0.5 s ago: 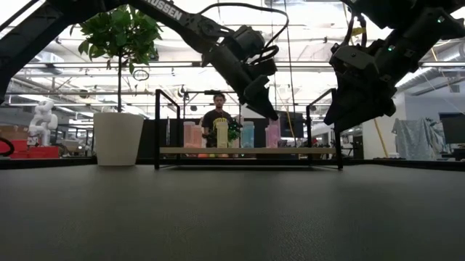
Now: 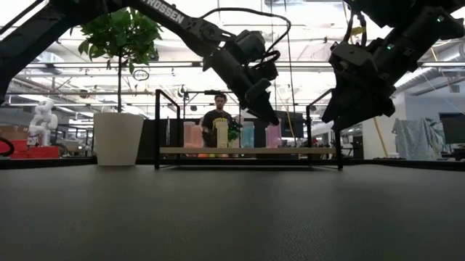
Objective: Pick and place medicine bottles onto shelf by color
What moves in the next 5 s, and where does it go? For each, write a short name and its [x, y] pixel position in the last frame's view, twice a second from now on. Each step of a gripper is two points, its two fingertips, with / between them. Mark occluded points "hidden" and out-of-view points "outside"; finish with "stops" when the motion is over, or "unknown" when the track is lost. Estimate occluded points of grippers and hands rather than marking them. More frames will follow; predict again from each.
left gripper: [278, 124]/[273, 124] [279, 124]/[273, 124] [279, 123]/[272, 123] [276, 102]/[268, 104] [253, 12]/[246, 23] [221, 31]/[215, 29] [168, 9]/[164, 10] [135, 33]/[132, 34] [125, 39]/[122, 40] [116, 44]/[112, 45] [110, 51]/[108, 51]
right gripper: [333, 130]/[323, 121] [331, 129]/[321, 119] [330, 128]/[320, 117] [323, 121]/[311, 109] [284, 26]/[285, 9] [306, 0]/[308, 0] [334, 2]/[337, 2] [350, 13]/[352, 11] [354, 29]/[357, 27] [358, 39]/[361, 37] [362, 42]/[364, 39]

